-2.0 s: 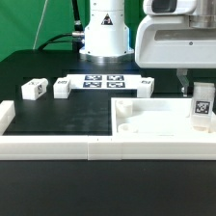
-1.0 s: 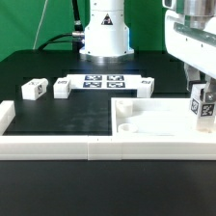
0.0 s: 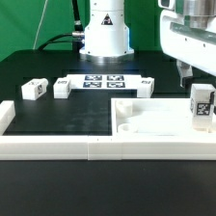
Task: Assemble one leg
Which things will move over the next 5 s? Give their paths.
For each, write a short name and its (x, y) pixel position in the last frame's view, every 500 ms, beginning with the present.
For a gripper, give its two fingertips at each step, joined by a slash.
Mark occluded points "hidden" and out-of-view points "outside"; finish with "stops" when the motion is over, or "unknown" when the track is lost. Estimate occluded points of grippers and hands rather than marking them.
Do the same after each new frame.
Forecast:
gripper: (190, 88)/(214, 102) (184, 91)/outside (183, 95)/outside (191, 96)/outside (194, 96)/(214, 96) (193, 94)/(212, 98) (196, 93)/(207, 100) (198, 93)/(204, 100) (196, 89)/(213, 104) (188, 92)/outside (186, 94)/outside

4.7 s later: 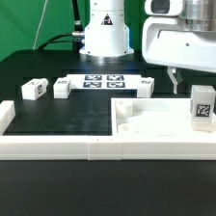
gripper: (186, 93)/outside (186, 95)/outside (196, 96)/outside (195, 96)/(214, 97) (196, 95)/(212, 100) (201, 94)/(207, 100) (203, 92)/(207, 103) (196, 91)/outside (189, 93)/outside (185, 96)/outside (195, 97)/(214, 99)

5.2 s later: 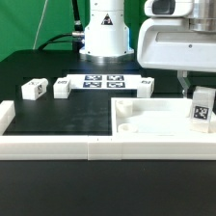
gripper: (195, 97)/(214, 99) (194, 97)/(213, 100) (195, 96)/(209, 101) (200, 95)/(204, 101) (201, 94)/(202, 101) (194, 92)/(209, 106) (186, 93)/outside (182, 96)/outside (179, 99)/outside (191, 99)/(210, 99) (192, 97)/(211, 100)

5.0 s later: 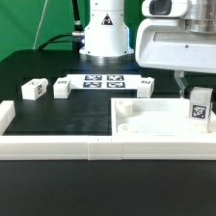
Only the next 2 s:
gripper: (192, 97)/(211, 100) (193, 96)/(207, 101) (197, 95)/(201, 102) (200, 94)/(199, 101) (200, 94)/(200, 101)

